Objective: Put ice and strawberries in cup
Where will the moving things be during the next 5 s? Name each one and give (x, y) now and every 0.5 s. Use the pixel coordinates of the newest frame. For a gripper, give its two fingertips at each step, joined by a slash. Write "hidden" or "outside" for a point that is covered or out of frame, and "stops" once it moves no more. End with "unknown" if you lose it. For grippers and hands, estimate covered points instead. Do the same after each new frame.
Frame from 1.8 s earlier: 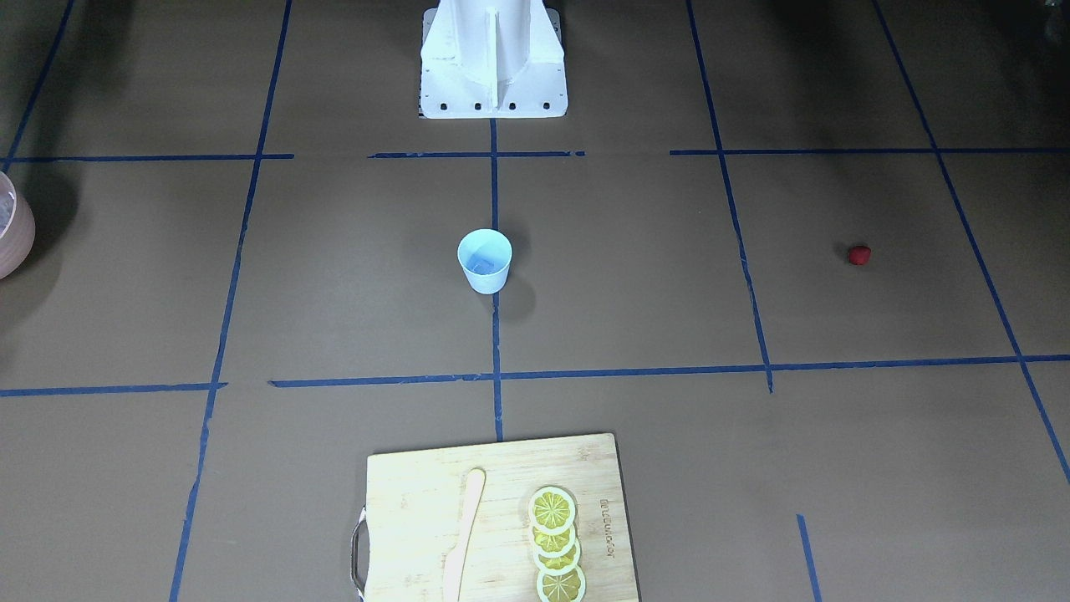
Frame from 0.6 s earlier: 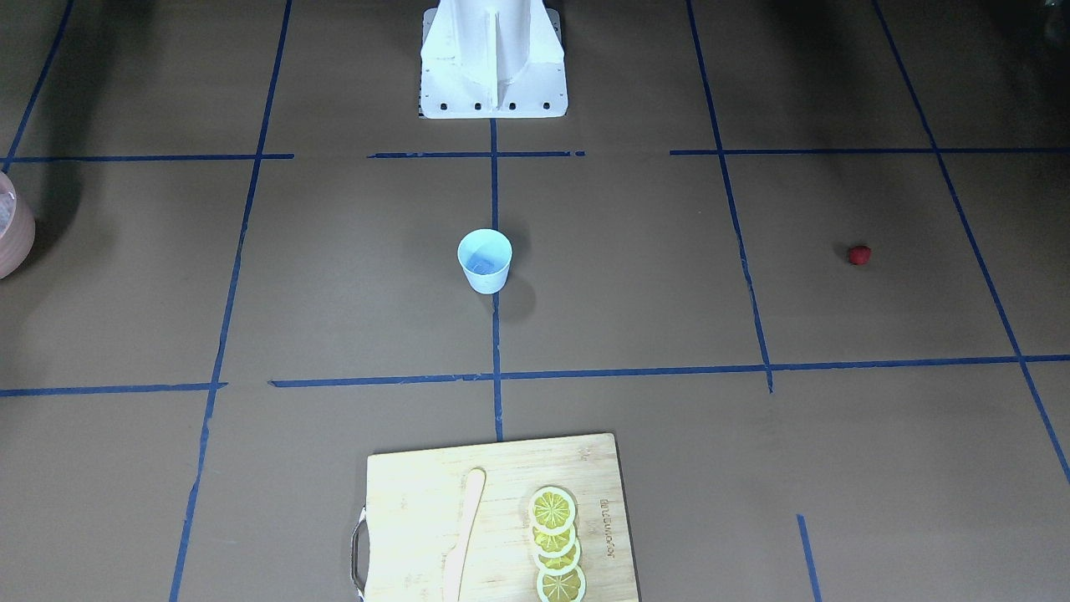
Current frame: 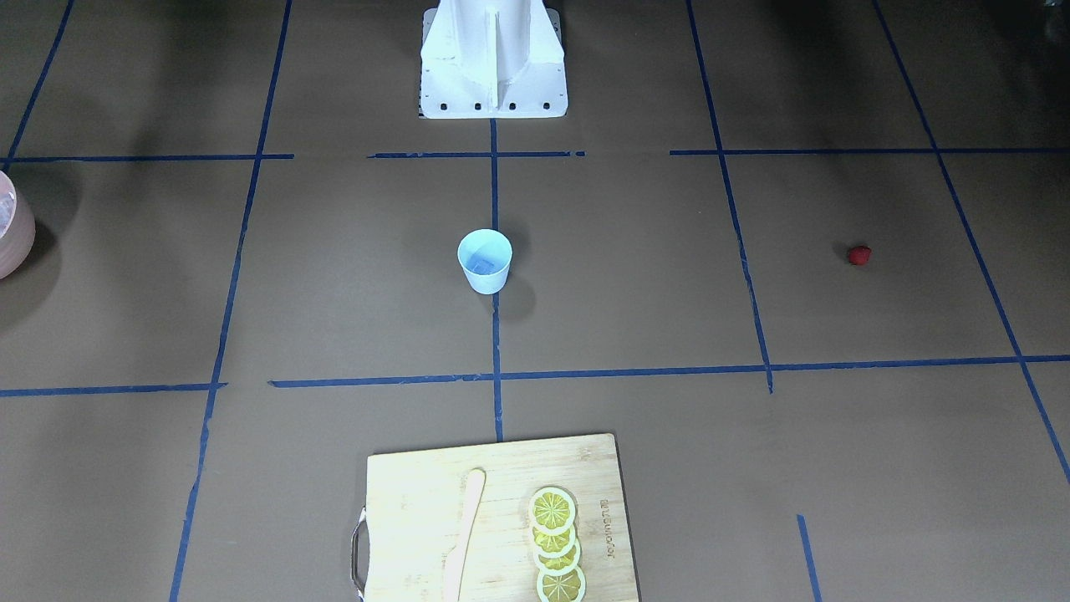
clear ice cube: hidden hidden hidden (410, 211) hidden hidden hidden (483, 259) stops
robot's left gripper: outside outside outside outside outside outside outside outside outside/(1024, 217) (990, 234)/(936, 235) (925, 247)/(873, 250)
robot's right gripper: outside (121, 207)/(100, 213) (345, 203)/(327, 208) (471, 222)/(456, 225) (490, 233)/(475, 235) (492, 238)/(477, 241) (512, 231)/(459, 240) (497, 236)/(430, 247) (402, 246)/(326, 259) (280, 253)/(199, 271) (123, 261)/(33, 285)

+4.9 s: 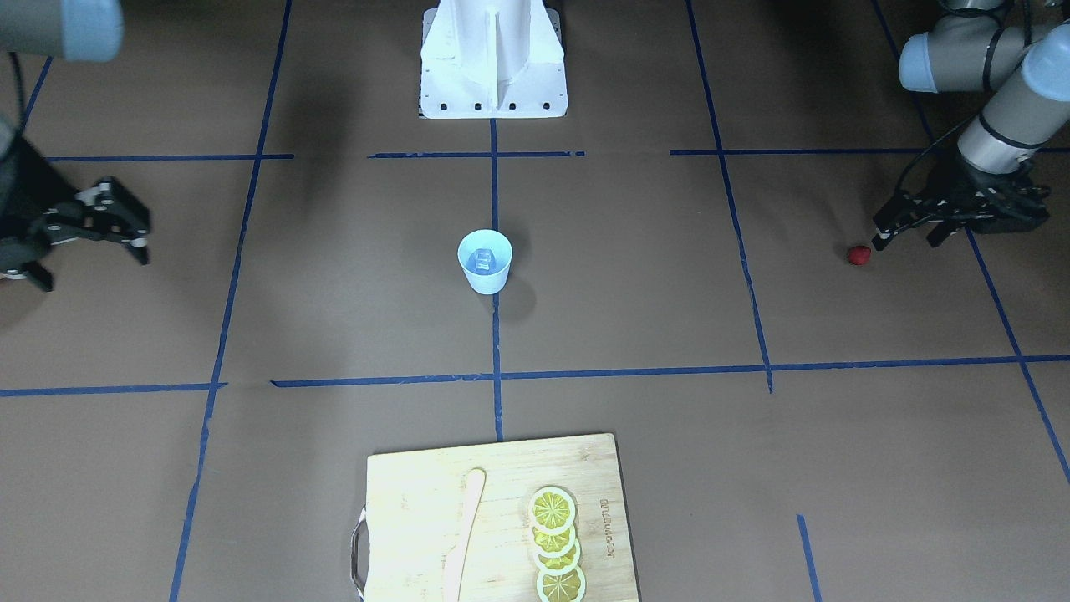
red strawberry: (858, 254) (858, 254) (858, 254) (858, 254) (858, 254) (856, 251) (839, 249) (771, 249) (704, 249) (616, 249) (558, 249)
robot's left gripper: (929, 246)/(877, 248) (905, 253)/(853, 257) (887, 256)/(837, 259) (877, 259)/(835, 261) (875, 259)/(841, 261) (868, 259)/(848, 261) (857, 252)/(840, 253) (803, 253)/(784, 255) (697, 252)/(677, 256) (607, 260)/(587, 264) (541, 247)/(521, 250)
robot's right gripper: (140, 261)/(51, 285) (11, 260)/outside outside outside outside outside outside outside outside outside outside

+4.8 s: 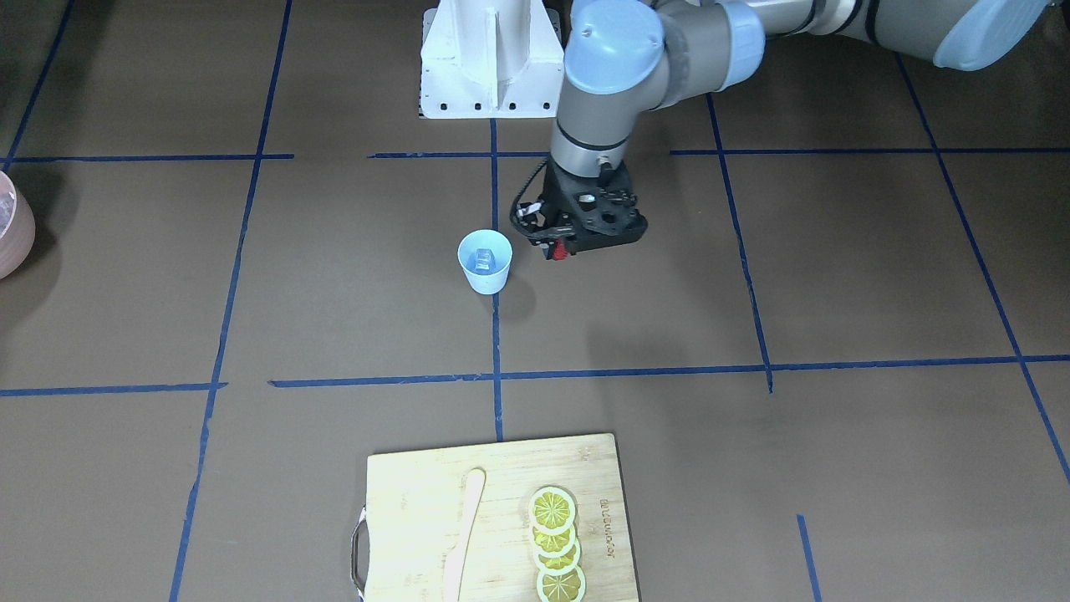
red strawberry: (558, 249) hidden hidden hidden hidden (485, 271) stops
robot's left gripper: (570, 253)/(549, 257) (504, 240)/(483, 243) (490, 243)/(469, 246) (507, 236)/(454, 244) (552, 250)/(489, 260) (692, 279)/(624, 285) (862, 296)/(787, 295) (1039, 283)/(961, 274) outside outside outside

